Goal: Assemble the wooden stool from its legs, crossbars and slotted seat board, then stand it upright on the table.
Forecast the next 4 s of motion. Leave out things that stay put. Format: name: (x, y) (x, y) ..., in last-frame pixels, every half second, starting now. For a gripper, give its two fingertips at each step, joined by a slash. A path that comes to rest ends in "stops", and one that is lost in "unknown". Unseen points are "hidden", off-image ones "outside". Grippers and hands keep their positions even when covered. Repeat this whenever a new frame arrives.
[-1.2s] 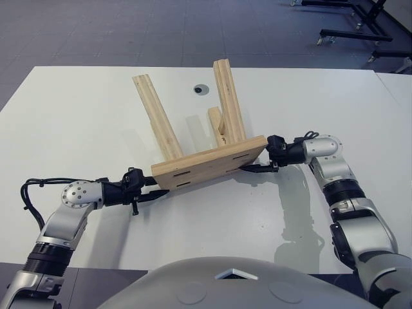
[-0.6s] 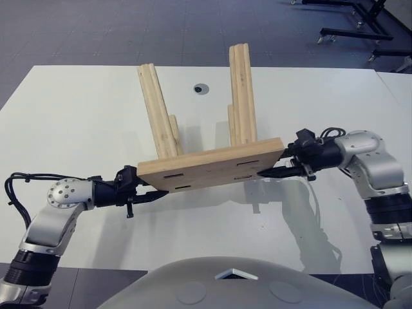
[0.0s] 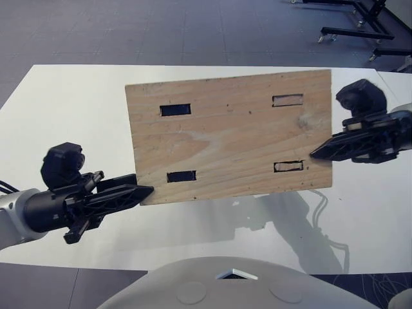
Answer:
wooden stool: (231, 141) (233, 140) (209, 133) (208, 130) (206, 128) (207, 127) (203, 115) (199, 87) (200, 75)
left gripper: (154, 189)/(149, 177) (153, 173)/(148, 167) (155, 166)/(151, 158) (172, 168)/(164, 153) (176, 173)/(167, 156) (168, 186)/(157, 167) (176, 182)/(165, 165) (185, 146)/(169, 136) (189, 138)/(175, 130)
right gripper: (310, 155)/(313, 149) (310, 153)/(313, 150) (273, 133)/(275, 137) (298, 122)/(274, 136) (277, 183)/(253, 173) (246, 211)/(230, 193) (220, 187)/(220, 173) (210, 144)/(211, 133) (216, 126)/(220, 115)

